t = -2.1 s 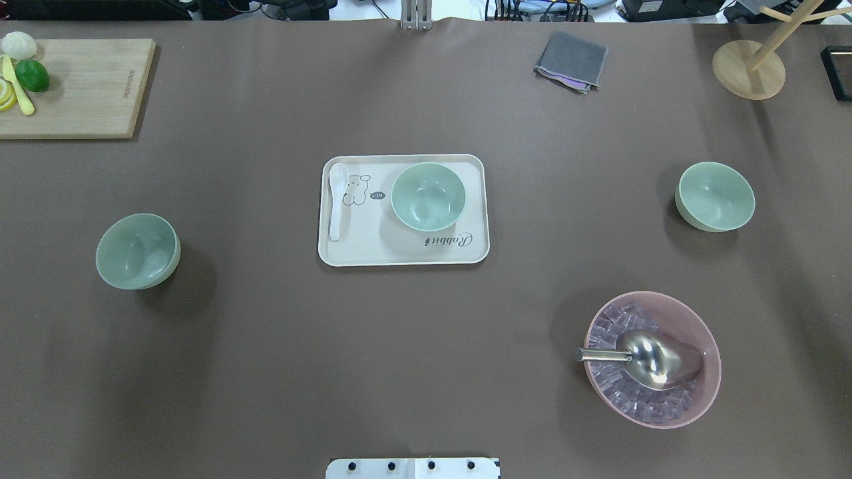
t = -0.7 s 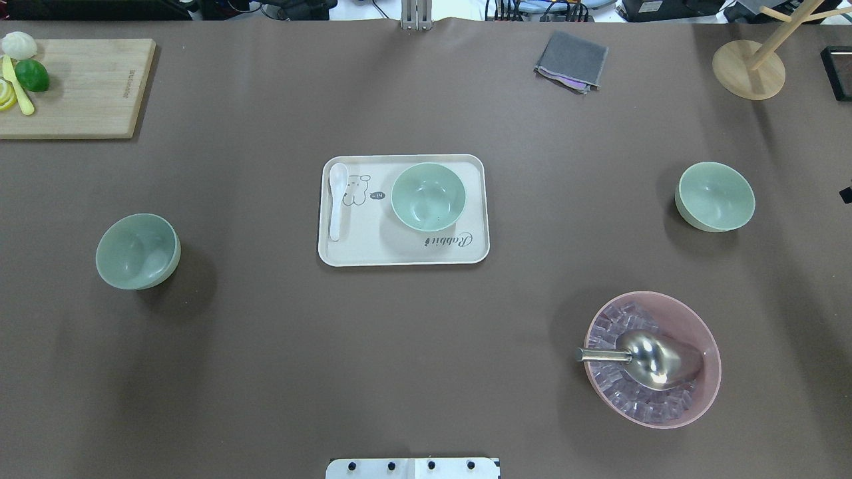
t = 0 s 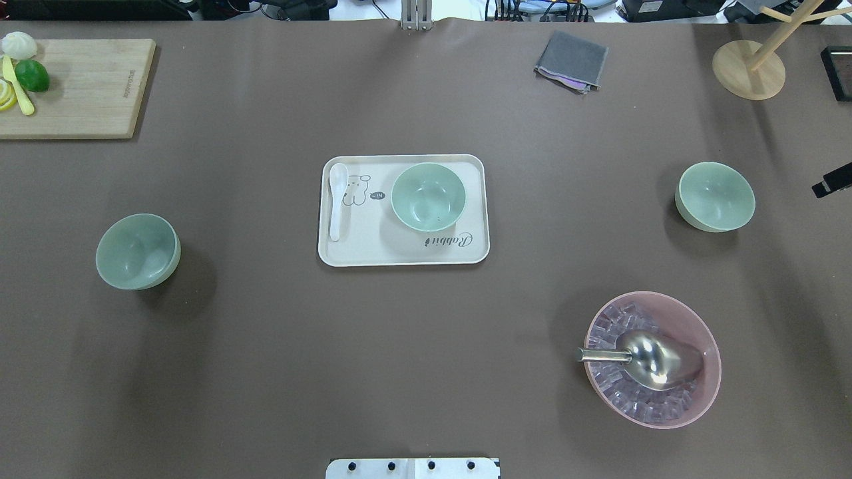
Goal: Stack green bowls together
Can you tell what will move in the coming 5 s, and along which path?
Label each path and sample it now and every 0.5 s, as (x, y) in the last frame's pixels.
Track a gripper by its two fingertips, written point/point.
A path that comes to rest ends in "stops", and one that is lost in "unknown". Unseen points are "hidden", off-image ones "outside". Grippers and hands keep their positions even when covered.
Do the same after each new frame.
green bowl: (715, 197) (715, 197) (715, 197) (715, 197) (715, 197) (709, 195) (676, 170) (630, 132) (565, 129) (509, 138) (459, 149)
green bowl: (138, 251) (138, 251) (138, 251) (138, 251) (138, 251) (138, 251) (138, 251) (138, 251) (138, 251) (147, 249) (186, 233)
robot's left gripper: outside outside outside/(43, 231) (16, 231)/(62, 226) (30, 230)/(76, 224) (33, 230)/(79, 223) (51, 239)/(97, 235) (70, 250)/(113, 249) (88, 248)/(123, 247) (109, 250)/(117, 249) (149, 239)/(151, 238)
robot's right gripper: (818, 192)/outside (779, 176)/(822, 165) (733, 176)/(774, 164) (722, 181)/(759, 169) (722, 185)/(755, 175) (730, 188)/(738, 186) (715, 165)/(717, 165) (660, 135)/(662, 135) (594, 137)/(596, 137) (541, 150)/(543, 151) (495, 164)/(498, 164)

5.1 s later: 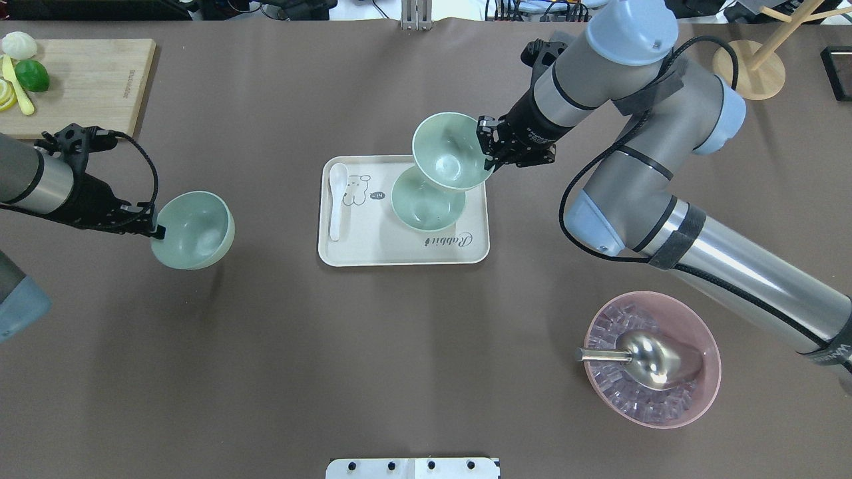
green bowl: (453, 150) (441, 169) (437, 178) (435, 185) (433, 193) stops
green bowl: (193, 230) (265, 202) (304, 190) (339, 181) (373, 172) (411, 173) (427, 179) (430, 187) stops
robot's left gripper: (158, 233)/(160, 233) (231, 207)/(233, 207) (285, 191)/(287, 190) (305, 183)/(307, 183) (332, 184)/(334, 183) (373, 196)/(375, 195) (391, 190)/(393, 189) (381, 192)/(406, 179) (313, 206)/(364, 190) (153, 187)/(210, 197) outside/(27, 165)
robot's right gripper: (491, 165)/(493, 166) (476, 182)/(479, 183) (471, 200)/(474, 200) (465, 197)/(475, 200) (501, 146)/(544, 160) (581, 130)/(625, 140) (597, 138)/(641, 147) (602, 141)/(645, 150) (617, 137)/(661, 145) (680, 137)/(723, 137) (733, 131)/(774, 125)

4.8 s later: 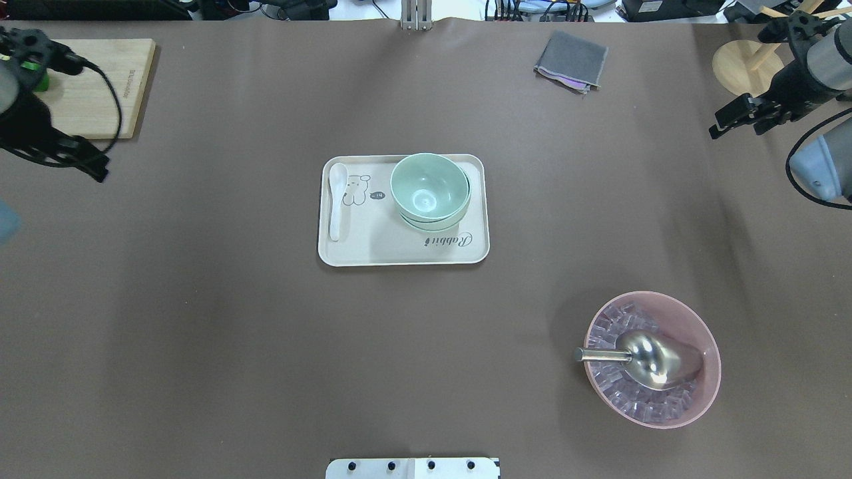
robot's left gripper: (46, 158)/(102, 177) outside outside outside outside outside outside outside outside outside outside
robot's right gripper: (712, 135)/(753, 131) (749, 129)/(790, 122) (772, 129)/(813, 122) (774, 129)/(816, 121) (775, 129)/(817, 122) (771, 132)/(813, 124) (771, 129)/(813, 121) (758, 126)/(799, 116) (738, 131)/(779, 122) (728, 130)/(770, 121) (722, 131)/(763, 122)

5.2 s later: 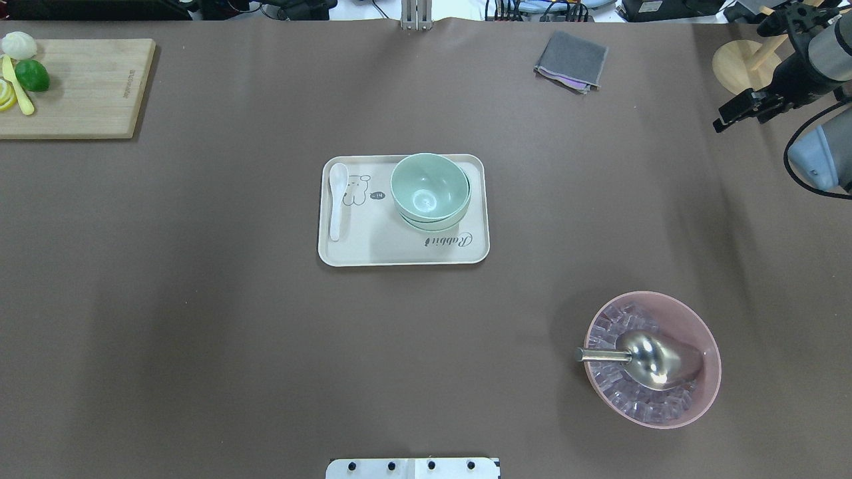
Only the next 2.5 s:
robot's right gripper: (717, 128)/(758, 119) (710, 112)/(752, 104) (706, 111)/(747, 103) (697, 117)/(737, 109) stops

